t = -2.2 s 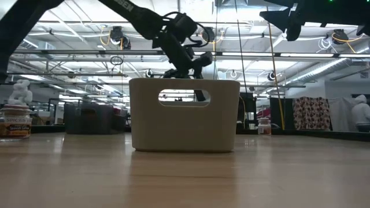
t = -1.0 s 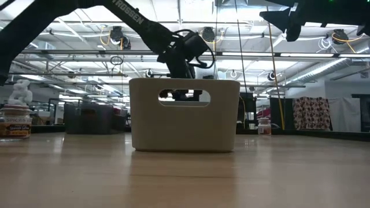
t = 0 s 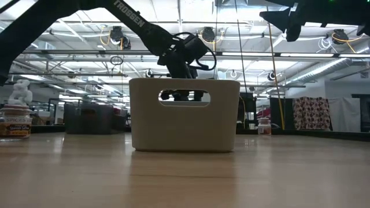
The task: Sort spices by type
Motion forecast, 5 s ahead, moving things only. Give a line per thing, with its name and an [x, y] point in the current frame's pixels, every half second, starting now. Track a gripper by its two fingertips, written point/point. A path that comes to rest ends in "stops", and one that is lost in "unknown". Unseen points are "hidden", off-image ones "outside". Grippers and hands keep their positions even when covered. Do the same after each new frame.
robot's left gripper: [193, 107]/[201, 106] [196, 109]/[204, 107] [194, 112]/[202, 110] [193, 111]/[206, 109] [204, 97]/[216, 96] [200, 103]/[210, 103] [199, 106]/[200, 106] [196, 107]/[197, 107] [196, 105]/[196, 105] [200, 108]/[200, 108] [196, 109]/[197, 109]

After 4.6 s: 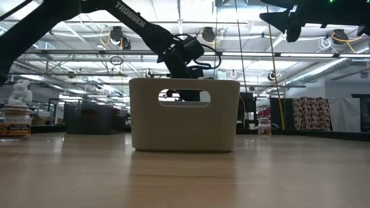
robot's left gripper: [199, 110]/[199, 110] [196, 109]/[196, 109] [202, 96]/[202, 96] [191, 31]/[191, 30] [150, 15]/[150, 14] outside outside outside [59, 61]/[58, 61] [37, 75]/[28, 73] [27, 101]/[6, 101]
robot's right gripper: [260, 1]/[259, 15] [260, 1]/[259, 16] [259, 3]/[259, 17] [258, 14]/[257, 28] [232, 22]/[230, 37] [268, 4]/[258, 30] outside outside outside [331, 19]/[309, 39] outside/[261, 5]

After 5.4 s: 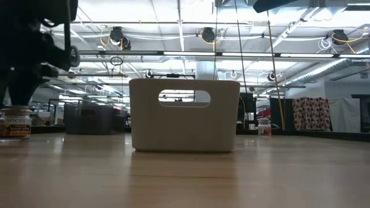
spice jar with orange-brown label: [15, 122] [15, 122] [14, 123] [57, 90] [101, 57] [143, 41] [173, 87] [176, 111] hidden hidden [173, 110]
robot's left gripper: [18, 116]/outside [22, 120]/outside [23, 120]/[4, 122] [23, 120]/[4, 122] [65, 86]/[52, 81] [146, 40]/[140, 28] [174, 88]/[173, 83] [176, 109]/[174, 108] [170, 116]/[168, 116] [170, 116]/[168, 116] [175, 106]/[174, 105]
robot's right gripper: outside/[256, 8] outside/[243, 4] [231, 9]/[235, 18] [231, 9]/[235, 18] [229, 11]/[234, 19] [229, 11]/[234, 19] [228, 15]/[233, 23] [230, 17]/[233, 24] [231, 18]/[234, 25] stops

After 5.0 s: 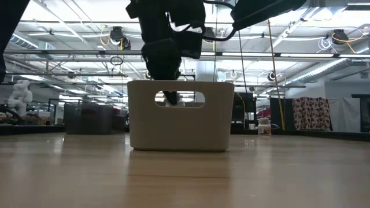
robot's left gripper: [175, 106]/[174, 105] [171, 106]/[172, 105] [170, 106]/[170, 106] [170, 106]/[170, 106] [165, 107]/[165, 107] [165, 107]/[165, 107] [172, 104]/[171, 105] [190, 95]/[190, 98] [181, 95]/[182, 94] [171, 113]/[179, 109] [179, 111]/[195, 104]
robot's right gripper: [233, 19]/[235, 27] [233, 19]/[235, 27] [233, 19]/[235, 27] [233, 19]/[235, 27] [233, 19]/[235, 27] [233, 19]/[235, 27] [237, 23]/[238, 30] [255, 40]/[255, 42] [254, 40]/[255, 43] [255, 40]/[255, 43] [269, 34]/[269, 32]

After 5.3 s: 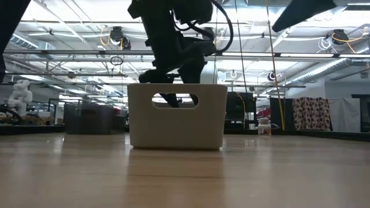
spice jar with orange-brown label: hidden hidden hidden hidden hidden [197, 52] [190, 1] [190, 14] [191, 9] [192, 6] [191, 4]
robot's left gripper: [178, 109]/[198, 104] [182, 112]/[205, 104] [181, 127]/[204, 122] [180, 134]/[200, 132] [191, 125]/[204, 123] [202, 51]/[212, 41] outside [195, 19]/[198, 0] [198, 9]/outside stops
robot's right gripper: [274, 29]/[277, 23] [282, 35]/[287, 33] [278, 14]/[281, 16] [271, 17]/[276, 16] [270, 19]/[275, 18] [269, 23]/[272, 22] [240, 8]/[238, 14] [231, 4]/[230, 7] [198, 27]/[201, 14] [198, 26]/[204, 9] [197, 13]/outside

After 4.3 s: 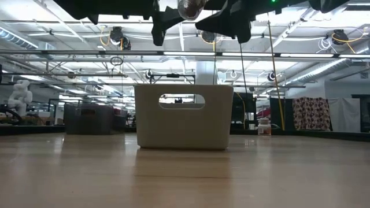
spice jar with orange-brown label: [191, 6] [192, 5] [191, 3] [191, 3] [190, 1] [190, 1] [191, 4] [190, 9] [190, 12] stops
robot's left gripper: [198, 11]/outside [198, 11]/outside [198, 6]/outside [198, 6]/outside [199, 1]/outside [199, 2]/outside [199, 5]/outside [202, 16]/outside [200, 22]/outside [201, 18]/outside [201, 15]/outside
robot's right gripper: [197, 26]/[204, 9] [197, 17]/[205, 0] [195, 4]/outside outside outside outside outside [195, 8]/outside stops

